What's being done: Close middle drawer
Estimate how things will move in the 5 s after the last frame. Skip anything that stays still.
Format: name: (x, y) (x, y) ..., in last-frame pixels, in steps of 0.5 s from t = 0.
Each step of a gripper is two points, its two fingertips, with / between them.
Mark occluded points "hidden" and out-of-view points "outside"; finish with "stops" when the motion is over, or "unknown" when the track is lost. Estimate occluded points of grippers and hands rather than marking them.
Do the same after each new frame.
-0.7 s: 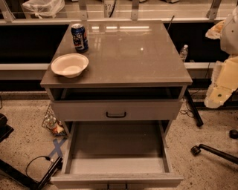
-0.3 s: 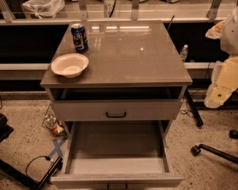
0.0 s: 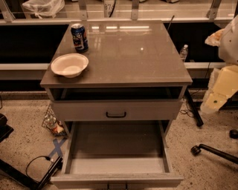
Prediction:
gray drawer with black handle: (117, 154) (117, 154) (117, 154) (117, 154) (117, 154) (117, 154) (117, 154) (117, 154) (117, 154) (117, 149) (117, 147)
black wheeled office chair base: (219, 151) (219, 151) (219, 151) (219, 151) (219, 151) (219, 151) (221, 152) (223, 153) (225, 155) stops
robot gripper: (206, 42)/(205, 111) (211, 78)/(204, 146) (211, 110)/(201, 171) (208, 117)/(198, 174) (199, 138)/(191, 180) (186, 166)/(181, 187) outside outside (152, 188)/(152, 189) (148, 181)/(149, 183) (147, 176)/(147, 178)

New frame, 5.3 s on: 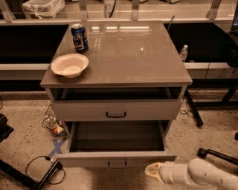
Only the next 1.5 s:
gray drawer with black handle: (117, 140) (117, 135) (117, 132) (117, 132)
robot gripper: (145, 169)/(145, 172) (142, 159)/(142, 161) (140, 154)/(140, 157) (139, 153)/(139, 155)

